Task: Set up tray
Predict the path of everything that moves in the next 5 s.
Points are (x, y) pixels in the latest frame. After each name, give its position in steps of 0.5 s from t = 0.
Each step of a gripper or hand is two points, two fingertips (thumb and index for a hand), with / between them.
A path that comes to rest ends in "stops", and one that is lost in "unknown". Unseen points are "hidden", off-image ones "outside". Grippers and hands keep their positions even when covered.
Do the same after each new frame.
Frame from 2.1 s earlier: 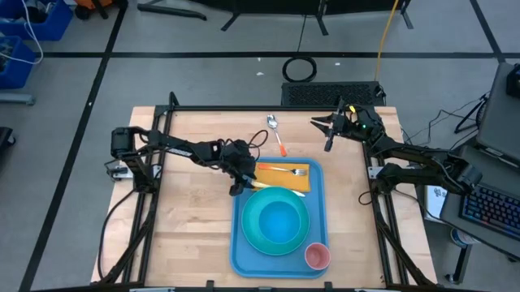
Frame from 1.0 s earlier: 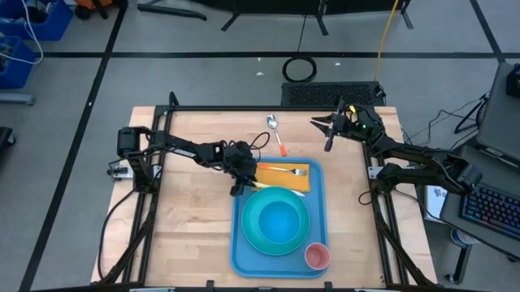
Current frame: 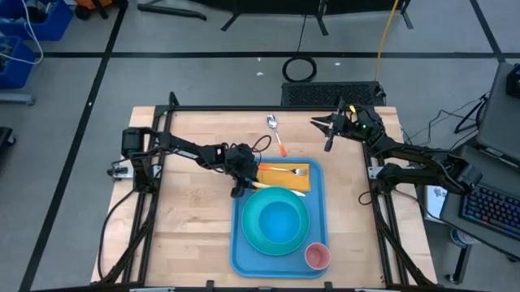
robot's left gripper: (258, 182)/(256, 189) (258, 183)/(257, 187) (260, 182)/(259, 185) (261, 180)/(261, 184) (261, 179)/(261, 182) (259, 178)/(259, 185) (259, 175)/(259, 182) (260, 137)/(264, 140) (267, 123)/(270, 123) (276, 123)/(280, 123) (268, 132)/(273, 131)

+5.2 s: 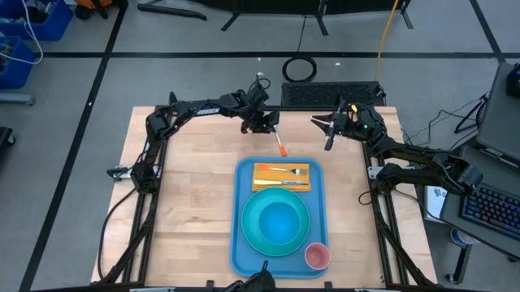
hand on the left: outside outside outside outside outside outside outside (227, 277)/(239, 263) (233, 264)/(247, 248) (231, 250)/(241, 230) (237, 245)/(247, 233)
robot's left gripper: (270, 133)/(275, 132) (271, 132)/(276, 131) (274, 133)/(276, 133) (277, 131)/(282, 130) (278, 137)/(282, 136) (260, 128)/(260, 129) (256, 127)/(256, 128) (249, 105)/(249, 105) (258, 87)/(258, 88) (261, 58)/(261, 59) (265, 86)/(265, 86)
robot's right gripper: (311, 119)/(312, 116) (312, 118)/(312, 116) (312, 118)/(313, 116) (312, 118)/(312, 116) (311, 119)/(312, 117) (311, 122)/(312, 120) (311, 123)/(312, 121) (311, 125)/(311, 123) (311, 128)/(312, 125) stops

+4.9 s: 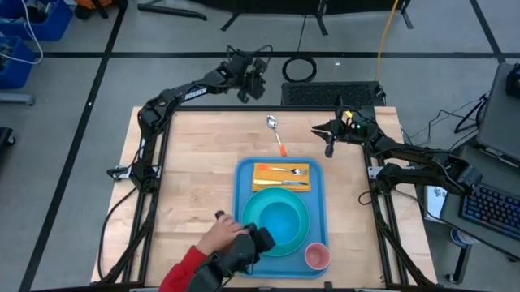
hand on the left: (236, 243)/(247, 231) (237, 249)/(246, 238) (238, 255)/(245, 245) outside outside outside outside outside outside outside outside
robot's left gripper: (265, 81)/(265, 81) (259, 97)/(259, 98) (265, 112)/(265, 112) (266, 106)/(266, 106) (268, 110)/(268, 110) (266, 127)/(266, 127) (255, 136)/(255, 136) (255, 139)/(255, 139) (251, 138)/(251, 138) (252, 140)/(252, 140) (252, 143)/(252, 143)
robot's right gripper: (311, 129)/(312, 127) (312, 128)/(312, 126) (312, 126)/(313, 124) (312, 126)/(312, 124) (308, 128)/(308, 128) (301, 120)/(301, 120) (301, 119)/(301, 119) (299, 113)/(299, 113) (292, 119)/(292, 119) (302, 113)/(302, 113) (312, 125)/(312, 125)

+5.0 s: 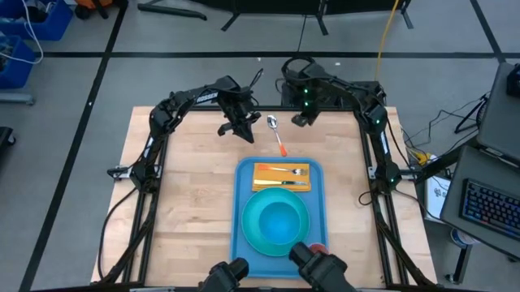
hand on the right: outside (351, 268)/(348, 251) (359, 256)/(364, 239) (353, 255)/(356, 237) (346, 260)/(347, 244) (327, 265)/(343, 251) (331, 274)/(345, 260) stops
robot's left gripper: (252, 143)/(252, 143) (252, 144)/(251, 144) (252, 145)/(251, 145) (252, 146)/(252, 146) (254, 148)/(253, 149) (254, 144)/(254, 144) (258, 130)/(258, 130) (254, 116)/(254, 117) (250, 124)/(250, 124) (254, 120)/(254, 123) (259, 114)/(259, 123)
robot's right gripper: (312, 125)/(312, 125) (319, 104)/(319, 104) (321, 105)/(321, 105) (311, 110)/(311, 110) (305, 99)/(305, 99) (290, 84)/(290, 84) (297, 100)/(297, 100) stops

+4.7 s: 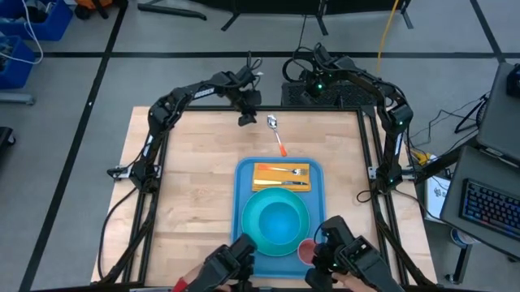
hand on the left: (229, 287)/(224, 261) (227, 280)/(226, 259) (229, 269)/(232, 251) (232, 258)/(237, 243) (235, 250)/(243, 237) (237, 252)/(245, 239) (243, 258)/(252, 246) (251, 266)/(261, 255) (256, 267)/(266, 258) (257, 266)/(267, 255) (256, 265)/(265, 253)
robot's left gripper: (256, 116)/(256, 123) (257, 113)/(257, 121) (253, 112)/(253, 112) (255, 104)/(255, 104) (252, 111)/(252, 111) (255, 116)/(255, 116) (263, 122)/(263, 122) (268, 128)/(268, 128) (272, 129)/(272, 129) stops

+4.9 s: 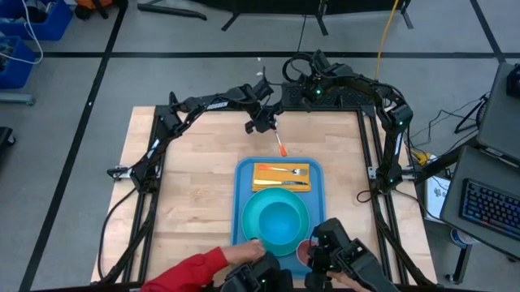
hand on the left: (256, 264)/(266, 253) (255, 265)/(265, 254) (254, 266)/(264, 255) (251, 267)/(262, 255) (245, 265)/(254, 250) (238, 264)/(247, 245) (234, 257)/(241, 236) (232, 240)/(239, 221) (228, 232)/(236, 213) (228, 228)/(233, 210) (224, 237)/(229, 219)
robot's left gripper: (275, 128)/(275, 128) (274, 128)/(274, 128) (275, 128)/(275, 128) (279, 117)/(279, 118) (268, 96)/(268, 97) (266, 83)/(266, 84) (265, 75)/(265, 75) (261, 70)/(261, 70) (261, 60)/(261, 60) (252, 50)/(252, 50) (270, 66)/(270, 67)

